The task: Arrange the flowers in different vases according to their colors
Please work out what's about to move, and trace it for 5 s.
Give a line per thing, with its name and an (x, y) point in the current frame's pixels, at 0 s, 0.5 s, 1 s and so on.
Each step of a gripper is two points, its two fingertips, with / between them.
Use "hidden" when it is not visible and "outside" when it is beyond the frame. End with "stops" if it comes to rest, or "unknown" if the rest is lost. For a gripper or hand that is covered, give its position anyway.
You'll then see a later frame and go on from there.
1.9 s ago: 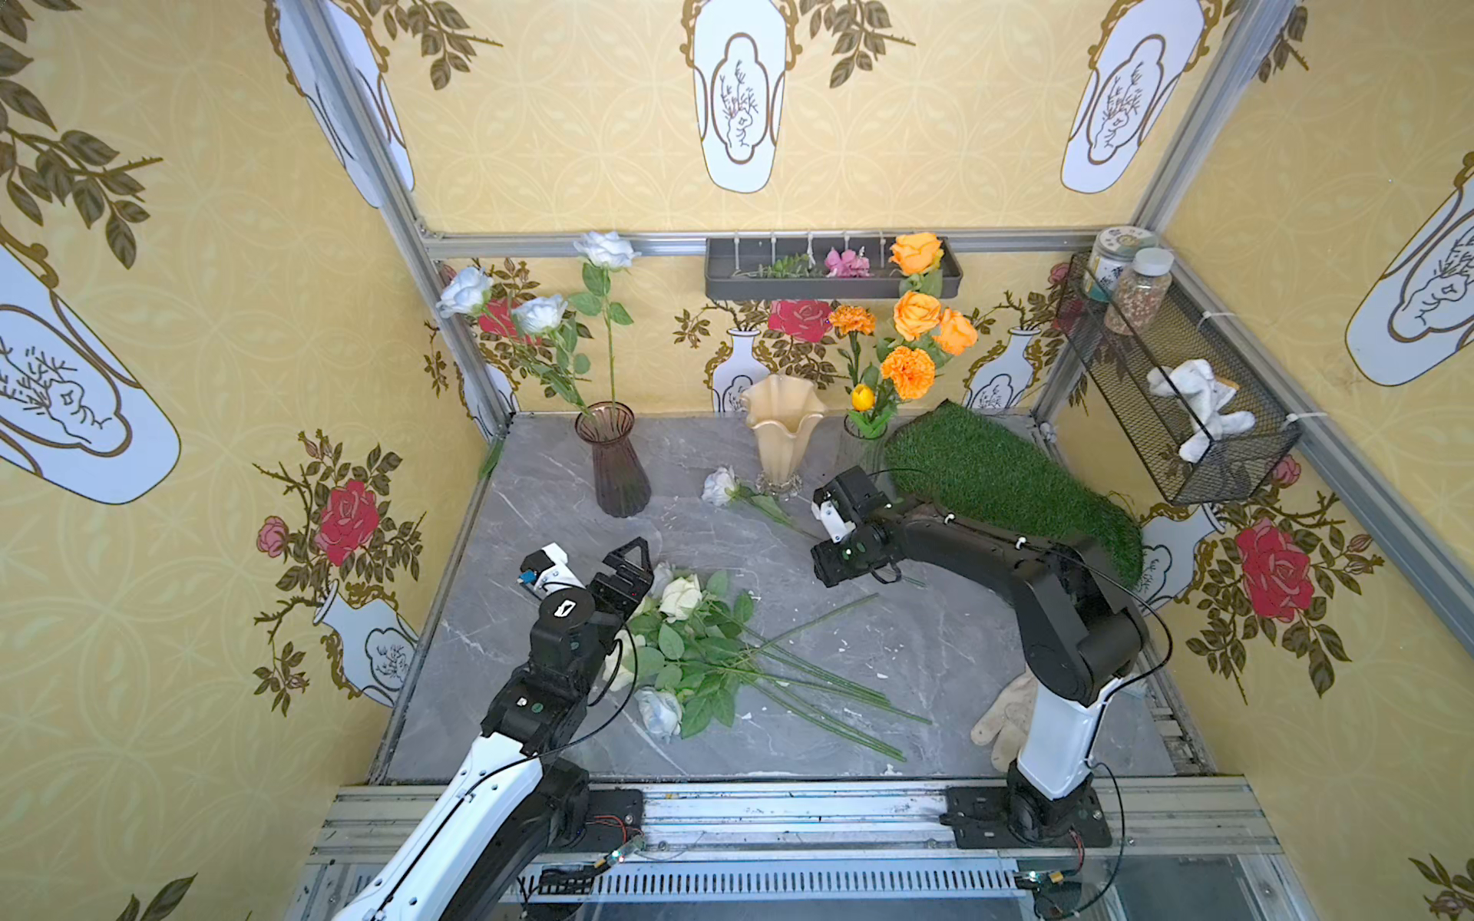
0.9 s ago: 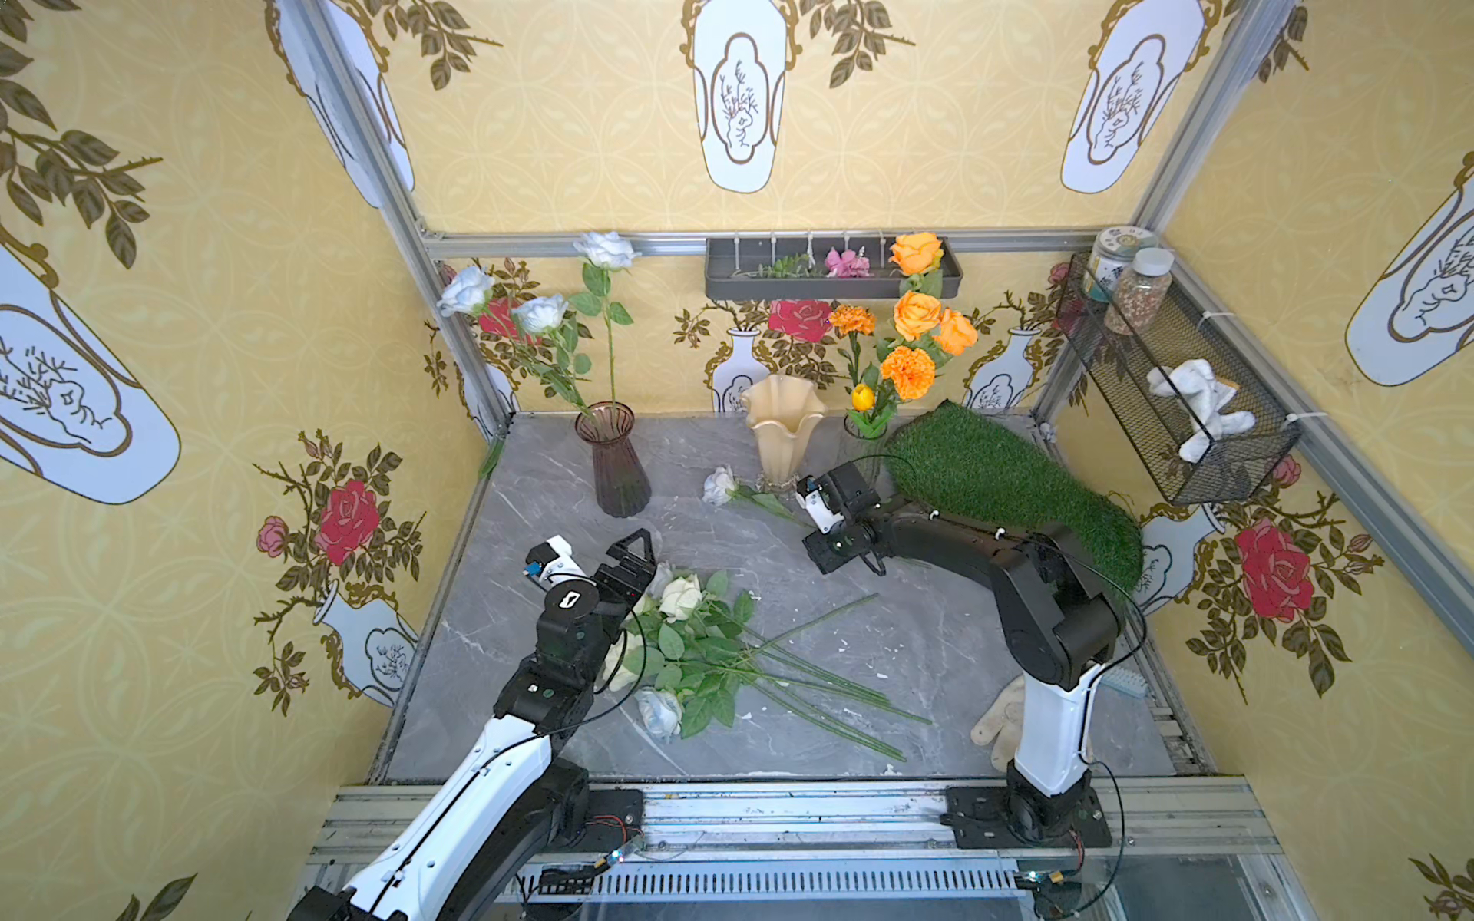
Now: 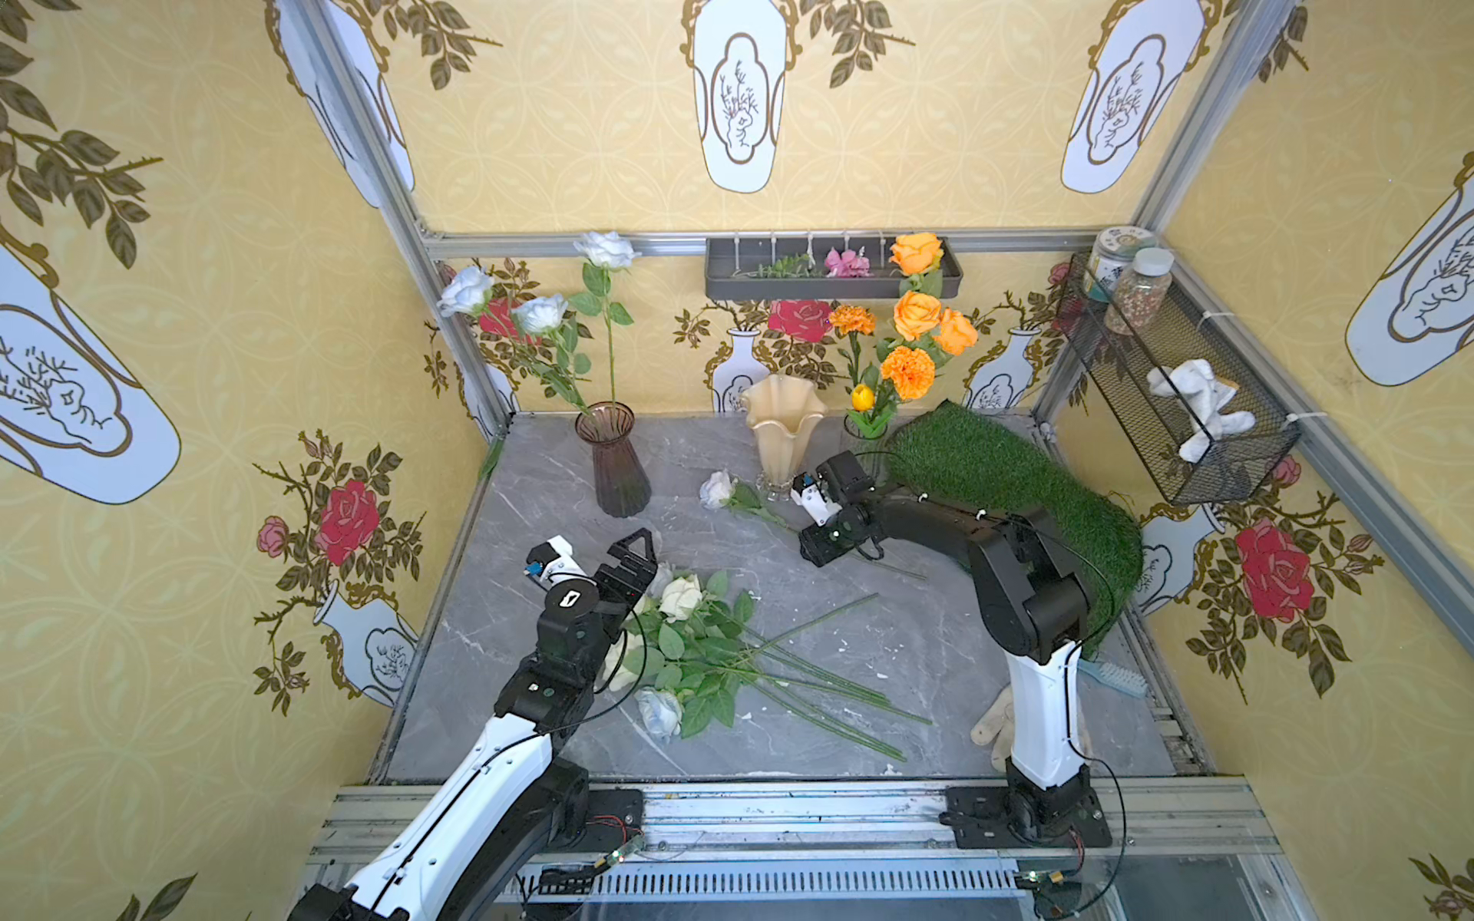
pale blue rose: (778, 520) (768, 545) (765, 545) (766, 527) (736, 512) (716, 500) (718, 488) (723, 479) (703, 467) (659, 420) (609, 352)
robot's left gripper: (627, 568)/(651, 532) (625, 569)/(648, 533) (625, 570)/(649, 534) (625, 569)/(648, 533) (640, 562)/(664, 530) (718, 542)/(737, 525) (737, 516)/(750, 503) (756, 518)/(765, 509) (754, 512)/(755, 511) (585, 427)/(587, 425) (515, 312)/(518, 311)
robot's right gripper: (803, 554)/(825, 541) (800, 572)/(819, 558) (798, 575)/(810, 566) (799, 555)/(800, 554) (767, 521)/(768, 520) (757, 541)/(757, 540) (760, 538)/(761, 538) (764, 537)/(764, 536) (763, 540)/(768, 535) (773, 528)/(810, 524) (774, 544)/(812, 538)

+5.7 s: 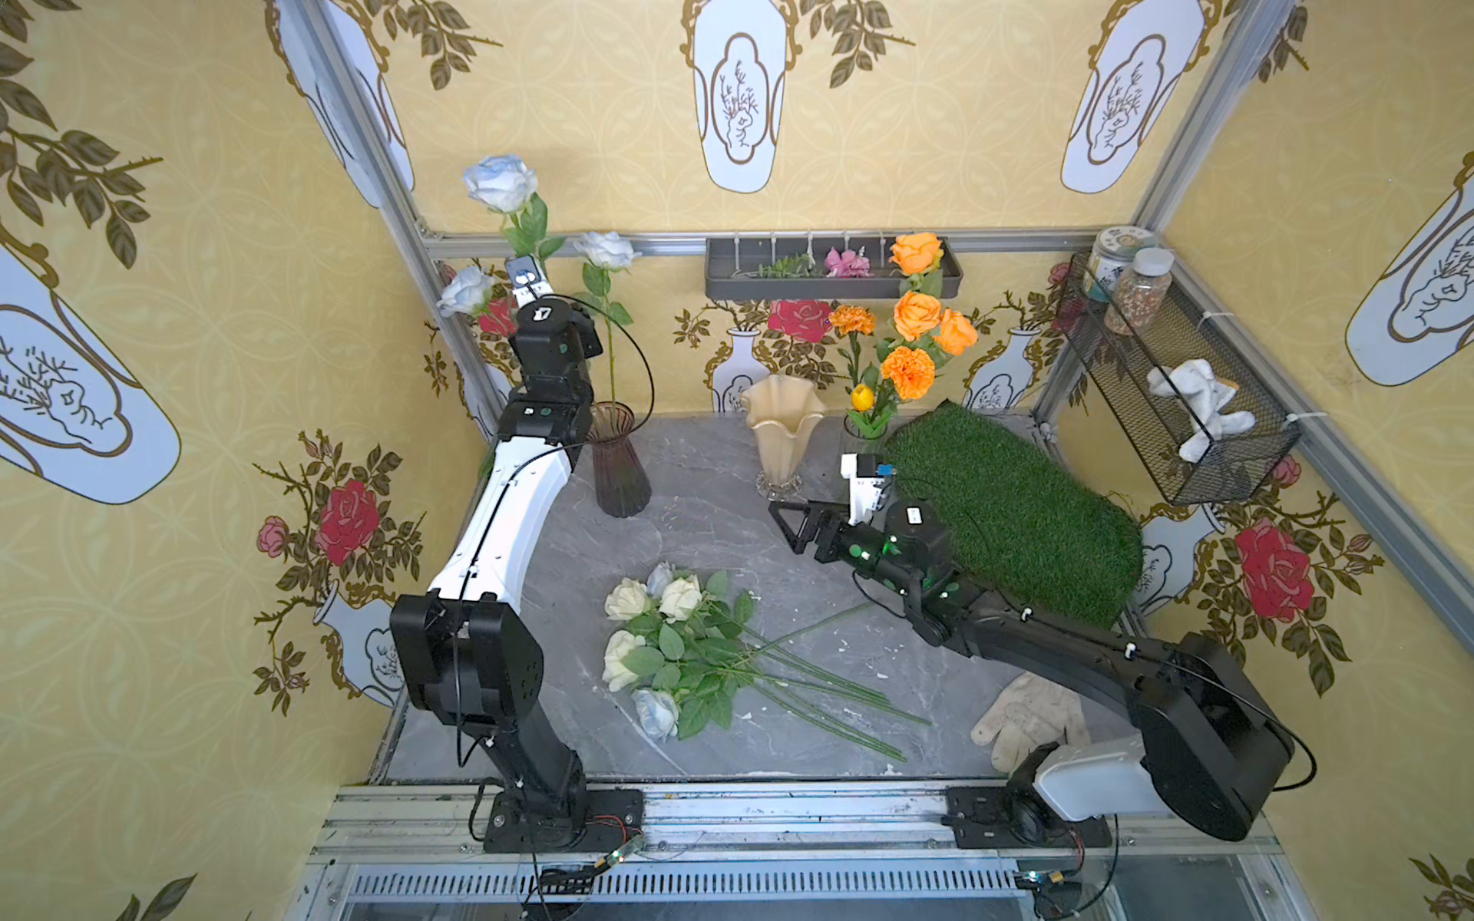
pale blue rose: (539, 258) (556, 333) (564, 369) stops
cream rose: (714, 670) (714, 670) (714, 670) (714, 670) (714, 670) (714, 660) (709, 623) (698, 582) (709, 470) (744, 289) (757, 215)
cream rose: (712, 652) (712, 652) (712, 652) (712, 652) (712, 651) (714, 645) (726, 624) (731, 615) stops
pale blue rose: (728, 672) (728, 672) (728, 672) (728, 672) (728, 672) (729, 668) (735, 650) stops
pale blue rose: (737, 631) (737, 631) (737, 631) (737, 631) (737, 631) (738, 628) (746, 613) (755, 602) stops
pale blue rose: (730, 661) (730, 661) (730, 661) (730, 661) (730, 661) (731, 657) (738, 638) (741, 629) stops
robot's left gripper: (550, 308)/(552, 308) (551, 362)/(598, 343) (564, 446)/(619, 413) (628, 591)/(670, 561) (627, 610)/(658, 580) stops
robot's right gripper: (775, 505)/(808, 504) (811, 511)/(860, 513) (784, 546)/(827, 544) (791, 660)/(830, 637) (791, 685)/(810, 664) (791, 686)/(801, 673) (792, 673)/(793, 671) (781, 635)/(782, 633) (775, 564)/(776, 563) (737, 396)/(739, 395) (773, 301)/(775, 300)

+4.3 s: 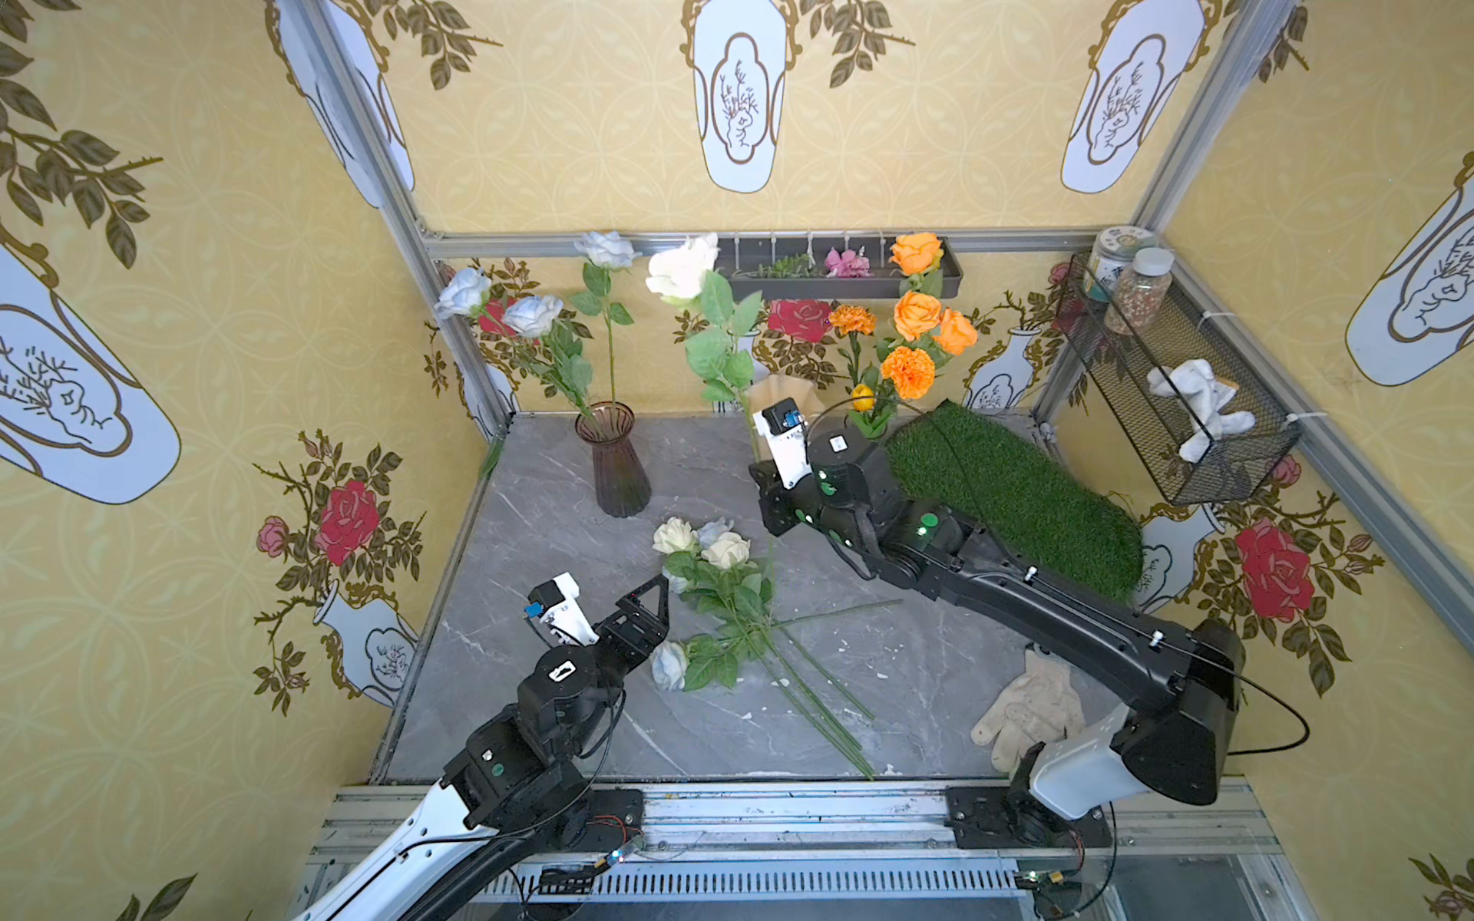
cream rose: (730, 355) (765, 191) (746, 251) (717, 298) (699, 329) stops
cream rose: (767, 626) (767, 626) (767, 626) (767, 626) (767, 626) (767, 626) (767, 626) (767, 626) (767, 626) (768, 605) (772, 550)
robot's right gripper: (752, 467)/(754, 465) (764, 300)/(766, 300) (774, 334)/(776, 333) (760, 366)/(799, 350) (756, 387)/(801, 367) (781, 548)/(812, 532) (778, 631)/(797, 621) (774, 647)/(783, 642) (771, 648)/(781, 642) (773, 659)/(782, 653) (778, 646)/(780, 645)

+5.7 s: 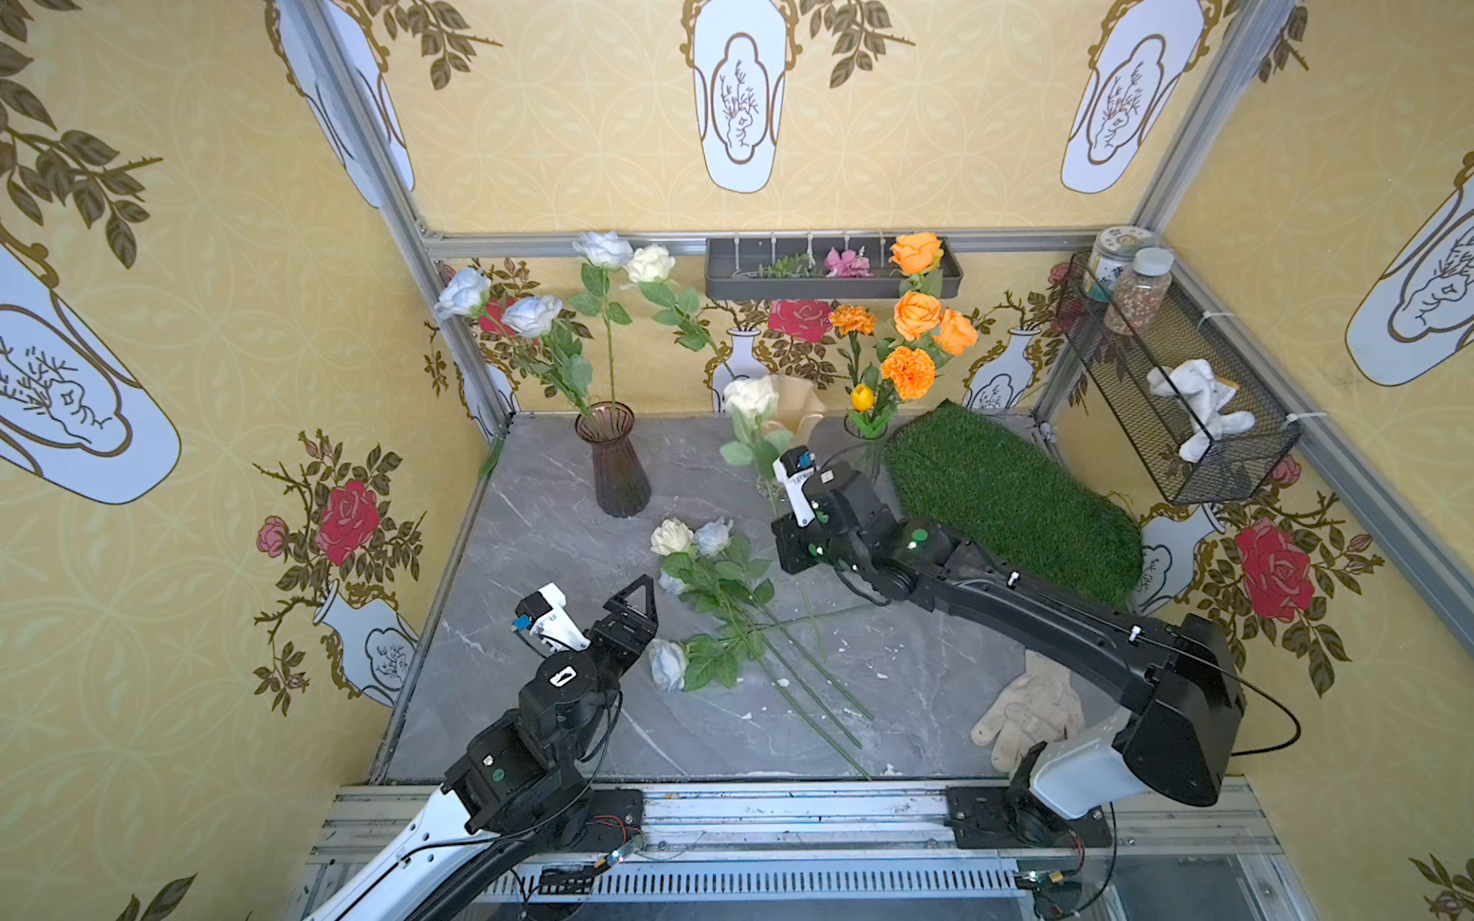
cream rose: (776, 474) (780, 307) (778, 253) (777, 290) (773, 306) (769, 323) stops
cream rose: (732, 612) (732, 612) (732, 612) (732, 612) (732, 612) (732, 612) (732, 612) (732, 612) (730, 612) (726, 612) (732, 502)
robot's right gripper: (774, 524)/(776, 523) (769, 334)/(771, 333) (767, 308)/(769, 307) (760, 350)/(768, 347) (732, 357)/(772, 342) (777, 500)/(809, 488) (769, 642)/(791, 633) (739, 635)/(749, 632) (730, 633)/(738, 630) (731, 628)/(733, 627) (738, 559)/(740, 558)

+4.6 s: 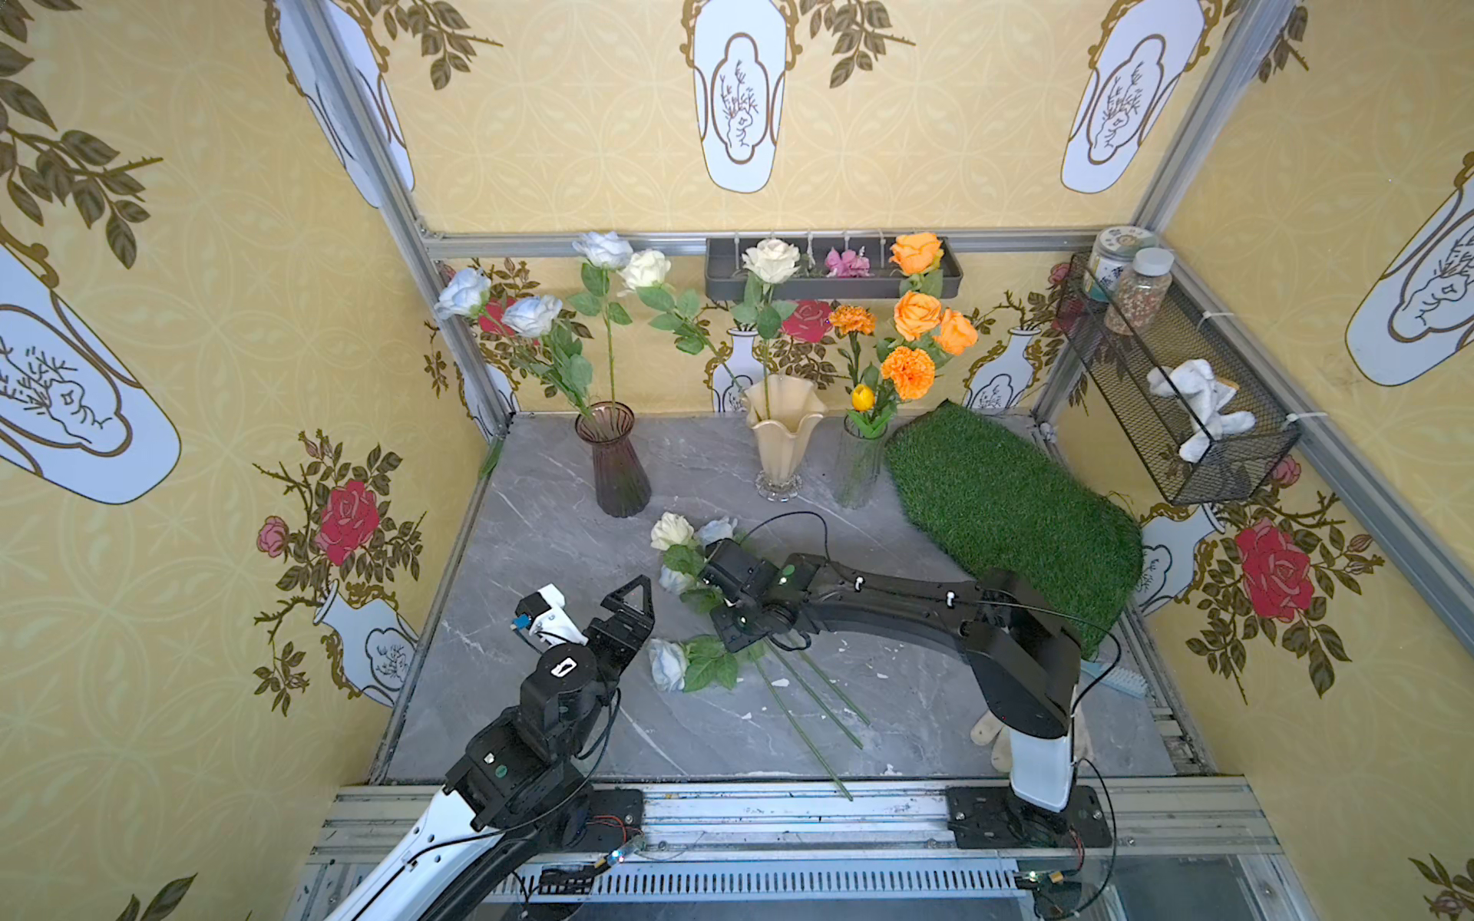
cream rose: (726, 612) (734, 479) (766, 316) (816, 201) (795, 239) (764, 295) (737, 317) (711, 324) stops
robot's right gripper: (731, 624)/(733, 623) (740, 540)/(742, 540) (751, 360)/(753, 359) (789, 258)/(792, 258) (781, 303)/(783, 303) (769, 320)/(806, 315) (777, 343)/(815, 338) (795, 548)/(820, 545) (784, 611)/(796, 609) (771, 633)/(786, 625) (805, 627)/(820, 612)

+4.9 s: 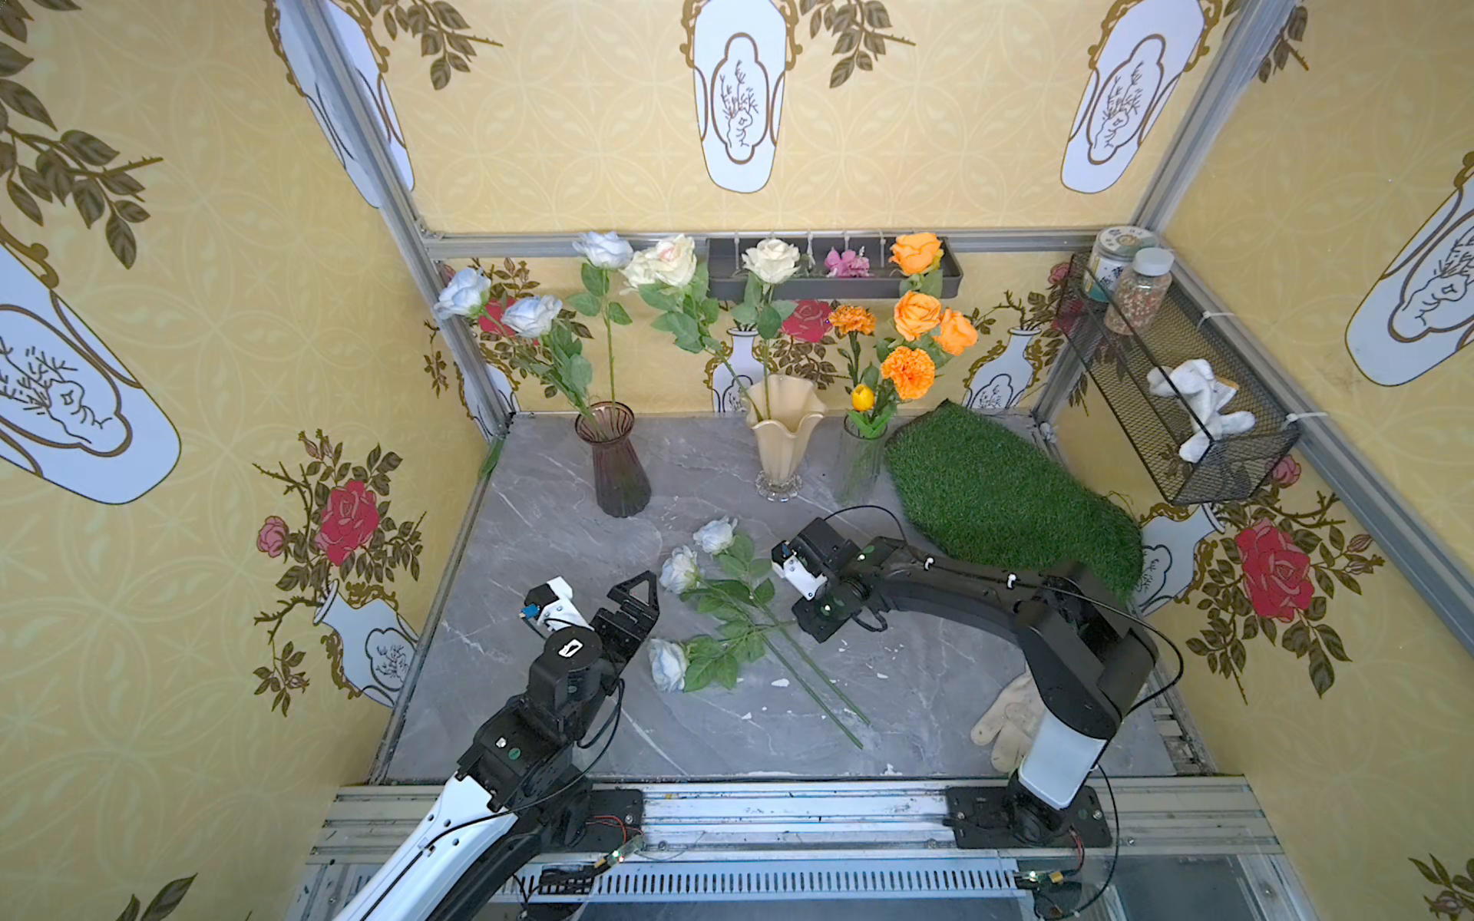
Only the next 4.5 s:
pale blue rose: (739, 642) (739, 642) (739, 645) (744, 619) (726, 585) (732, 553) (742, 546) (743, 539) (740, 538) (732, 534)
robot's left gripper: (632, 613)/(657, 575) (631, 612)/(655, 575) (631, 612)/(654, 575) (630, 612)/(653, 575) (640, 610)/(665, 574) (728, 601)/(749, 589) (749, 572)/(765, 564) (763, 572)/(774, 567) (770, 573)/(777, 570) (752, 556)/(754, 555)
robot's right gripper: (801, 627)/(816, 613) (801, 639)/(819, 612) (784, 635)/(792, 621) (777, 638)/(778, 637) (765, 607)/(766, 605) (765, 596)/(766, 595) (769, 604)/(770, 603) (773, 598)/(773, 598) (771, 601)/(772, 600) (769, 601)/(796, 574)

